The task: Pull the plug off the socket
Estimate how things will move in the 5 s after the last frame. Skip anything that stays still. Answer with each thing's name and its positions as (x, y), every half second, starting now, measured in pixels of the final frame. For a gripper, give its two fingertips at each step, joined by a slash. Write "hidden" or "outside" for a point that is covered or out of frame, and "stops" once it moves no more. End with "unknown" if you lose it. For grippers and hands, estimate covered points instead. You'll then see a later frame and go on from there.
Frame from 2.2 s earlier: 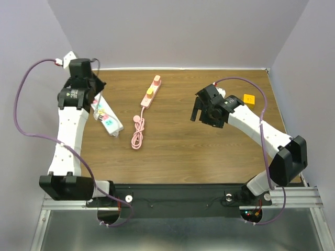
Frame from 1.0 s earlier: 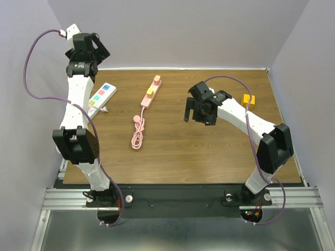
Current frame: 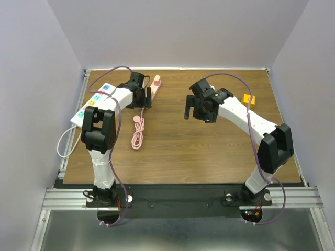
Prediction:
pink power strip: (151, 94) (158, 97) (167, 101) (179, 115) (187, 128) stops
pink cube plug: (157, 79) (161, 82) (165, 85) (182, 100) (196, 113) stops
robot's left gripper: (135, 108)/(149, 108) (146, 114)/(148, 114) (171, 123)/(171, 123) (185, 152)/(185, 152) (172, 138)/(184, 142) (181, 126)/(192, 132) (174, 128)/(186, 134) (181, 121)/(183, 121) (184, 120)/(184, 120) (192, 118)/(192, 118) (193, 122)/(193, 122)
robot's right gripper: (188, 118)/(205, 120) (189, 118)/(207, 121) (198, 115)/(215, 121) (220, 108)/(236, 119) (216, 113)/(232, 122) (209, 116)/(225, 124) (204, 114)/(220, 121) (197, 108)/(212, 116) (194, 107)/(207, 115) (191, 109)/(203, 116) (191, 111)/(199, 116)

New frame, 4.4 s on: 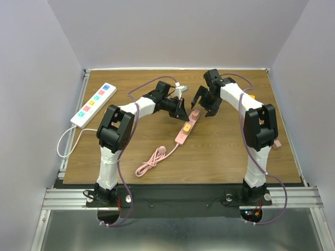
pink cube plug: (196, 113) (196, 113) (196, 111) (194, 100) (203, 103) (227, 119) (228, 123) (227, 122) hidden hidden hidden
robot's right gripper: (191, 108)/(204, 116) (191, 110)/(200, 116) (192, 114)/(195, 115) (189, 104)/(194, 107) (206, 106)/(211, 108) (235, 118)/(241, 120) (211, 109)/(225, 114) (174, 122)/(189, 126) (178, 128)/(191, 132) (183, 130)/(189, 131) (187, 124)/(193, 125)

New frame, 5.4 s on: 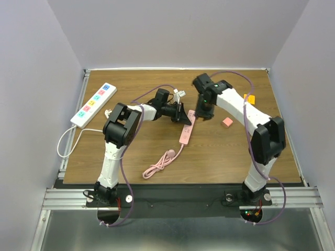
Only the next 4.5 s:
pink power strip: (188, 127) (188, 127) (188, 127) (188, 127) (190, 128) (164, 115) (116, 107) (110, 108) stops
robot's left gripper: (191, 124)/(191, 124) (191, 123)/(191, 123) (179, 110)/(190, 112) (179, 121)/(192, 127) (184, 128)/(197, 133) (182, 126)/(189, 129) (109, 112)/(116, 109) (106, 102)/(122, 97) (119, 83)/(138, 81) (115, 82)/(134, 83)
robot's right gripper: (200, 118)/(205, 119) (244, 121)/(250, 124) (239, 113)/(253, 122) (245, 100)/(260, 112) (243, 103)/(259, 115) (234, 109)/(249, 121) (230, 112)/(245, 123) (230, 112)/(245, 122) (223, 111)/(239, 121) (223, 110)/(239, 120)

